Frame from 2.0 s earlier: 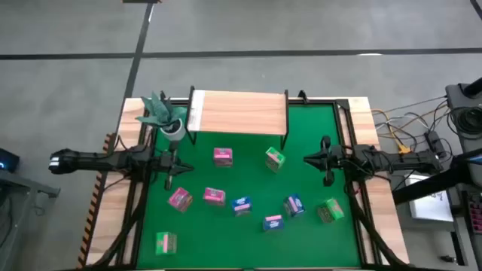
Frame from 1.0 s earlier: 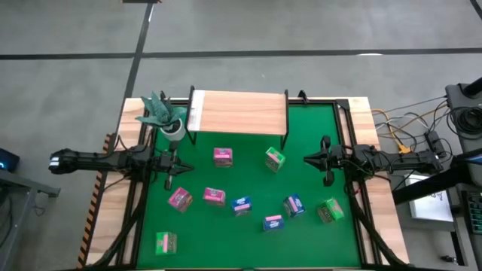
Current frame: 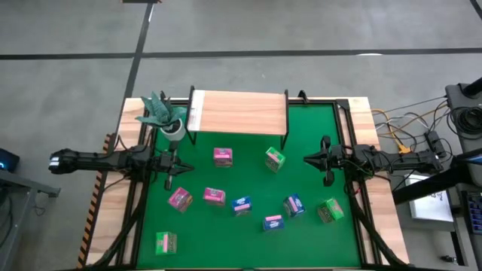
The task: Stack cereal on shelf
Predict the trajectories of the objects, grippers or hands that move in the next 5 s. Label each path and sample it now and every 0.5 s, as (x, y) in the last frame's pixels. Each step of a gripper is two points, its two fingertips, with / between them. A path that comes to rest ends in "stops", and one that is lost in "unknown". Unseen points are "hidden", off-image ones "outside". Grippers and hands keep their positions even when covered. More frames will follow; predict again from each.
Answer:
robot's left gripper: (195, 168)/(195, 168) (195, 166)/(195, 166) (173, 149)/(173, 149) (181, 142)/(181, 142) (211, 166)/(211, 166) (212, 194)/(212, 194) (215, 202)/(215, 203) (217, 186)/(216, 198) (217, 188)/(216, 201) stops
robot's right gripper: (301, 162)/(301, 161) (301, 161)/(301, 161) (303, 154)/(303, 153) (305, 150)/(305, 149) (307, 145)/(307, 144) (311, 141)/(311, 140) (307, 145)/(307, 144) (312, 140)/(312, 139) stops

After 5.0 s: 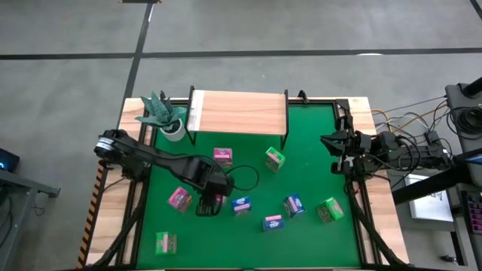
pink cereal box: (215, 196) (219, 145) (220, 102) (210, 95) (208, 91) (209, 91) (209, 90) hidden hidden hidden hidden
robot's left gripper: (216, 191)/(215, 199) (215, 158)/(213, 166) (207, 81)/(209, 89) (198, 77)/(200, 83) (206, 85)/(207, 91) (208, 80)/(210, 89) (214, 83)/(215, 92) (211, 105)/(211, 106) (205, 100)/(205, 100) (205, 97)/(205, 97) (212, 96)/(212, 96)

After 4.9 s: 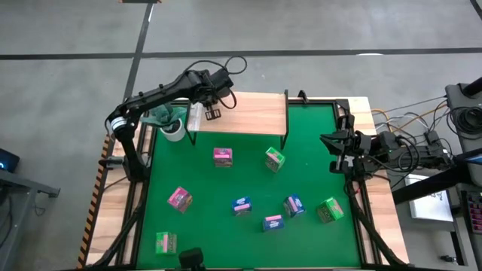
green cereal box: (275, 159) (275, 159) (275, 159) (275, 159) (275, 159) (275, 159) (275, 159) (275, 159) (275, 159) (275, 159) (262, 156)
robot's left gripper: (212, 97)/(212, 97) (214, 97)/(214, 97) (228, 121)/(228, 121) (224, 165)/(224, 165) (211, 158)/(211, 158) (204, 150)/(204, 150) stops
robot's right gripper: (310, 140)/(310, 139) (310, 140)/(310, 139) (310, 140)/(310, 139) (306, 142)/(306, 141) (285, 146)/(285, 145) (274, 162)/(274, 161) (279, 161)/(280, 160) (272, 162)/(278, 153) (273, 163)/(280, 153) (274, 162)/(278, 156) (264, 159)/(267, 153)

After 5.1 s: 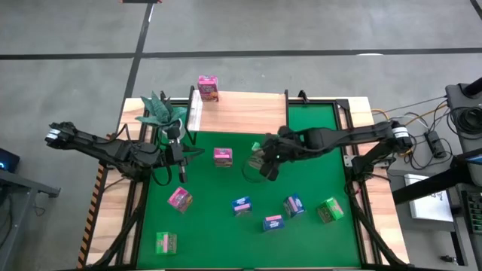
green cereal box: (259, 156) (249, 133) (239, 111) (231, 97) (231, 97) (231, 96) (233, 93) (235, 92) stops
robot's right gripper: (260, 156)/(264, 150) (250, 115)/(252, 108) (242, 96)/(244, 89) (234, 98)/(237, 89) (233, 89)/(238, 78) (223, 108)/(224, 106) (231, 102)/(231, 102) (235, 101)/(235, 100) (238, 99)/(238, 98) (234, 100)/(234, 99) (233, 96)/(233, 96)

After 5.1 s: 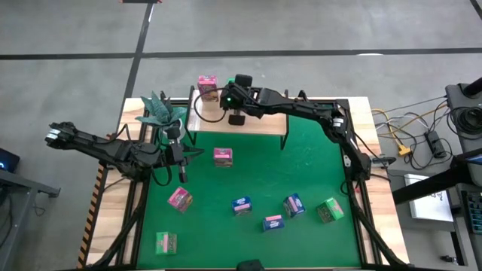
blue cereal box: (241, 206) (241, 206) (241, 206) (241, 206) (241, 206) (241, 206) (241, 206) (241, 206) (241, 206) (241, 204) (244, 185)
robot's left gripper: (205, 150)/(205, 150) (205, 150)/(205, 150) (205, 150)/(205, 150) (206, 152)/(206, 152) (215, 169)/(215, 169) (225, 194)/(225, 194) (234, 201)/(235, 210) (236, 197)/(237, 211) (238, 197)/(240, 211) (239, 202)/(239, 209) (242, 180)/(241, 188)
robot's right gripper: (233, 96)/(233, 95) (234, 101)/(234, 101) (242, 130)/(242, 129) (251, 152)/(251, 152) (260, 154)/(260, 154) (275, 152)/(275, 152) (283, 151)/(283, 150) stops

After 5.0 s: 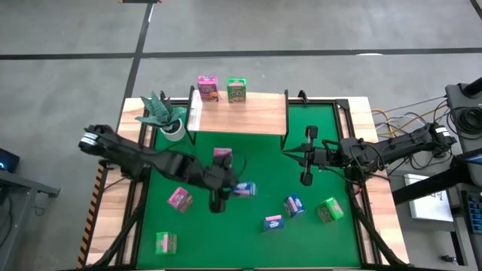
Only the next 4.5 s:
blue cereal box: (243, 190) (252, 120) (253, 113) (254, 110) stops
robot's left gripper: (241, 183)/(241, 191) (249, 114)/(251, 122) (248, 97)/(251, 104) (253, 99)/(257, 106) (254, 96)/(258, 105) (251, 98)/(256, 108) (247, 91)/(252, 103) (247, 81)/(252, 93) (256, 90)/(259, 101) (254, 93)/(257, 105)

